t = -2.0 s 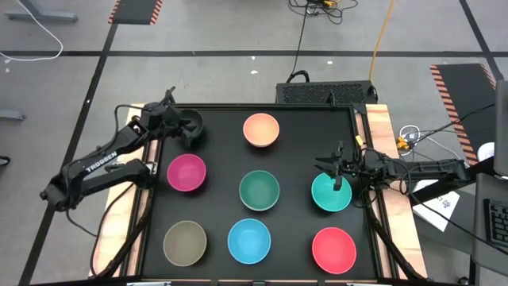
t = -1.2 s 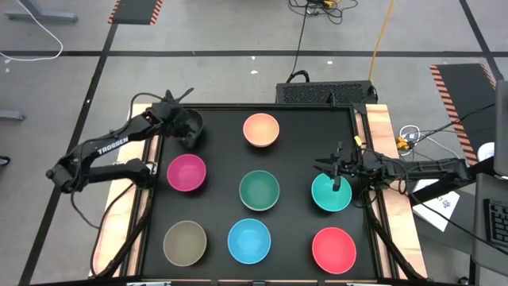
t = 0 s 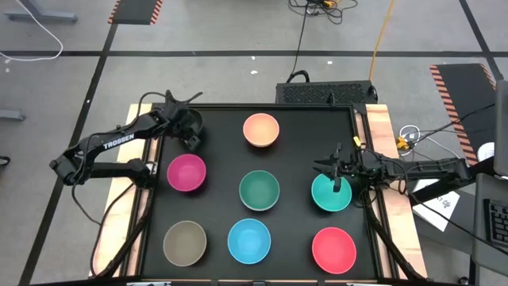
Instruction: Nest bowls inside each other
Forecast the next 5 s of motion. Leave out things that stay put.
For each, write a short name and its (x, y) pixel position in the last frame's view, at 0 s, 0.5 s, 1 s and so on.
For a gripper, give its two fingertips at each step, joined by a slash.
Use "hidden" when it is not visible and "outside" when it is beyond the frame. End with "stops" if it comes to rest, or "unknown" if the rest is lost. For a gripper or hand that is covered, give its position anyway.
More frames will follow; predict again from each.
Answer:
black bowl: (186, 125) (186, 125) (186, 125) (185, 125) (184, 124) (190, 122) (200, 121) (209, 128) (215, 135) (219, 145) (225, 158)
left gripper: (182, 127)/(188, 136) (182, 127)/(188, 136) (181, 128)/(187, 135) (181, 129)/(185, 135) (180, 130)/(184, 134) (184, 129)/(186, 132) (190, 128)/(192, 131) (197, 137)/(198, 139) (204, 149)/(204, 151) (208, 161)/(208, 163) (214, 175)/(213, 177)

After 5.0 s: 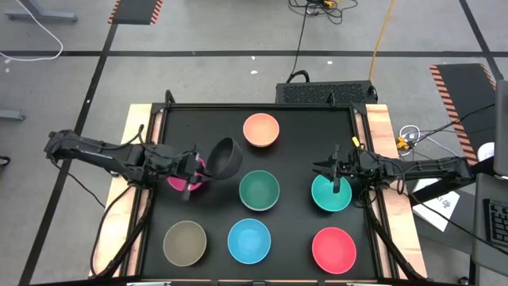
black bowl: (225, 158) (240, 166) (255, 172) (255, 177) stops
left gripper: (214, 175)/(213, 177) (230, 182)/(229, 184) (247, 184)/(246, 186) (246, 187)/(245, 189) stops

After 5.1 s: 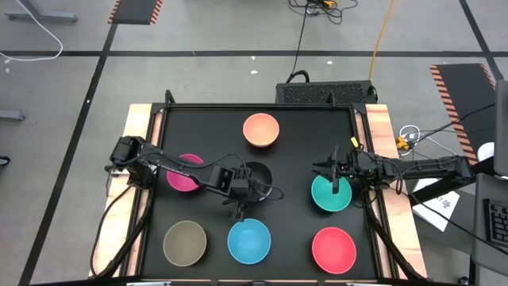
black bowl: (254, 180) (254, 180) (254, 181) (254, 181) (254, 180) (255, 172) (256, 165) stops
green bowl: (254, 183) (254, 183) (254, 183) (254, 184) (254, 183) (255, 175) (256, 168) stops
left gripper: (245, 189)/(244, 191) (245, 189)/(244, 191) (245, 189)/(244, 192) (245, 190)/(244, 192) (245, 189)/(244, 191) (246, 182)/(245, 184) (246, 173)/(245, 177) (245, 167)/(243, 173) (243, 159)/(242, 167) (242, 156)/(241, 164) (242, 154)/(241, 163)

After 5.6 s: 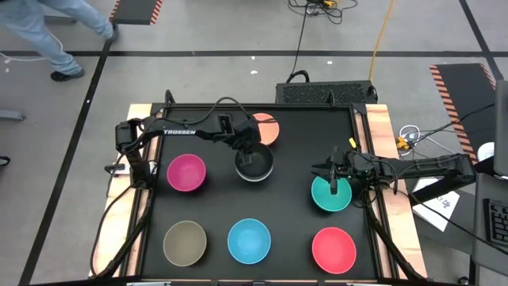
left gripper: (242, 153)/(241, 161) (233, 149)/(233, 157) (223, 145)/(224, 153) (207, 155)/(207, 163) (197, 165)/(195, 173) (197, 167)/(196, 173) (198, 168)/(197, 172) (201, 165)/(201, 172) stops

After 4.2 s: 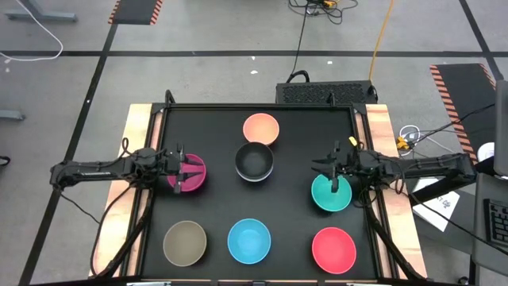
turquoise bowl: (331, 191) (331, 191) (331, 191) (331, 191) (331, 191) (331, 191) (331, 191) (327, 190) (323, 189) (319, 188) (311, 184)
right gripper: (312, 160)/(311, 168) (318, 159)/(318, 166) (323, 166)/(323, 173) (328, 171)/(328, 179) (330, 168)/(329, 176) (332, 169)/(331, 177) (334, 170)/(332, 178) (334, 171)/(332, 178) (333, 172)/(331, 177) (331, 172)/(330, 175) (321, 167)/(319, 170)

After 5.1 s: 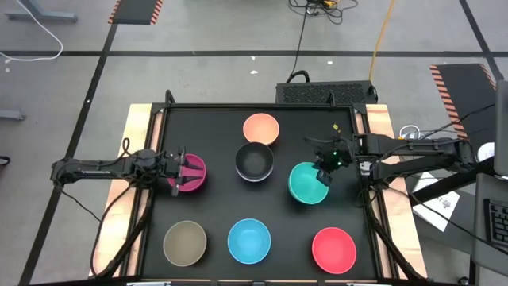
black bowl: (254, 161) (254, 161) (254, 161) (254, 161) (254, 161) (254, 161) (256, 162) (263, 164) (265, 169) (265, 174) (263, 174)
green bowl: (254, 164) (254, 164) (254, 164) (254, 164) (254, 164) (254, 164) (256, 164) (263, 167) (265, 171) (265, 176) (263, 176)
turquoise bowl: (309, 183) (303, 168) (294, 167) (285, 157) (275, 152) (265, 153) (259, 155) (264, 160) (266, 166) (265, 171) (263, 170)
right gripper: (318, 165)/(317, 168) (313, 151)/(311, 154) (303, 149)/(302, 152) (293, 138)/(292, 142) (283, 133)/(281, 137) (273, 135)/(271, 138) (265, 137)/(264, 140) (269, 142)/(267, 145) (270, 148)/(268, 151) (269, 152)/(267, 156) (268, 151)/(266, 157)

